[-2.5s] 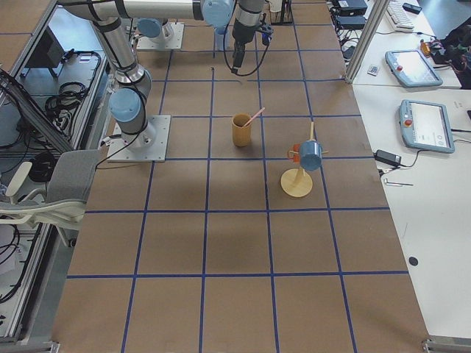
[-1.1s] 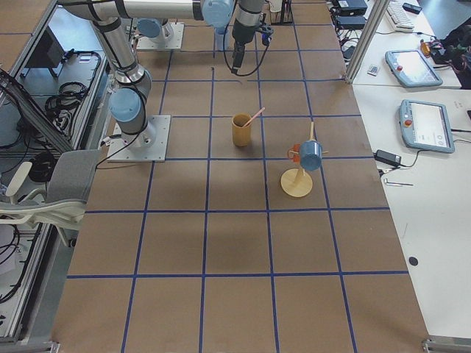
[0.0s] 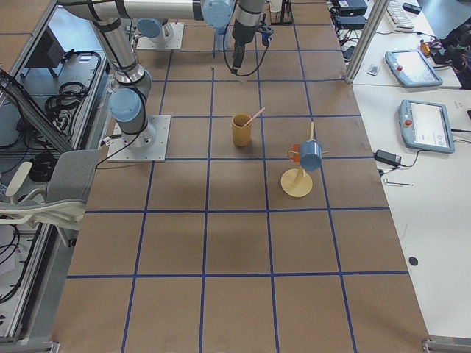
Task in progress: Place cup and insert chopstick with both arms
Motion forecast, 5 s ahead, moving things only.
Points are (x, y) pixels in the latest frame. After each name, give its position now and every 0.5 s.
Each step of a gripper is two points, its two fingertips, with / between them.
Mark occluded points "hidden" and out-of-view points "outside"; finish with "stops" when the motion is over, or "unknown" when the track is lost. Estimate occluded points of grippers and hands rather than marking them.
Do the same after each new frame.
light blue cup: (222, 40) (222, 40) (222, 40) hidden hidden hidden hidden hidden hidden (226, 70) (226, 70)
pink chopstick: (251, 120) (251, 120) (251, 120) (251, 120) (251, 120) (250, 120) (250, 120) (250, 121) (250, 116) (250, 108) (252, 87)
right gripper: (234, 73)/(235, 70) (239, 74)/(241, 71) (245, 79)/(246, 76) (252, 94)/(253, 90) (259, 108)/(260, 104) (260, 110)/(261, 105) (261, 112)/(261, 107) (262, 114)/(262, 109) (265, 109)/(264, 105) (268, 100)/(266, 97) (271, 77)/(270, 73)
left gripper: outside outside outside outside (222, 33)/(222, 29) (223, 37)/(223, 33) (225, 41)/(225, 37) (226, 45)/(226, 42) (226, 55)/(226, 51) (225, 62)/(225, 58) (230, 53)/(230, 49)

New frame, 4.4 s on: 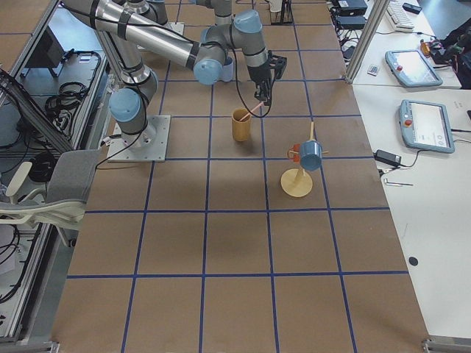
pink chopstick: (250, 113) (250, 93) (257, 68) (257, 50) (249, 46) (240, 44) (233, 44) (231, 51) (232, 61) stops
right gripper: (267, 105)/(266, 101) (270, 83)/(268, 80) (277, 56)/(274, 53) (273, 35)/(271, 32) (263, 31)/(261, 28) (252, 28)/(249, 26) (243, 28)/(240, 26) (240, 33)/(238, 30) (239, 36)/(242, 30) (247, 37)/(249, 31) (257, 36)/(258, 31)
left gripper: (225, 62)/(225, 58) (228, 58)/(228, 54) (238, 38)/(238, 34) (260, 25)/(260, 21) outside outside outside outside outside outside outside

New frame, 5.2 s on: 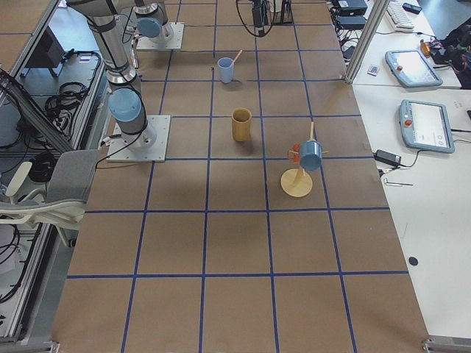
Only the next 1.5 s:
right gripper: (261, 36)/(262, 32) (257, 47)/(258, 43) (253, 57)/(254, 53) (249, 68)/(251, 64)

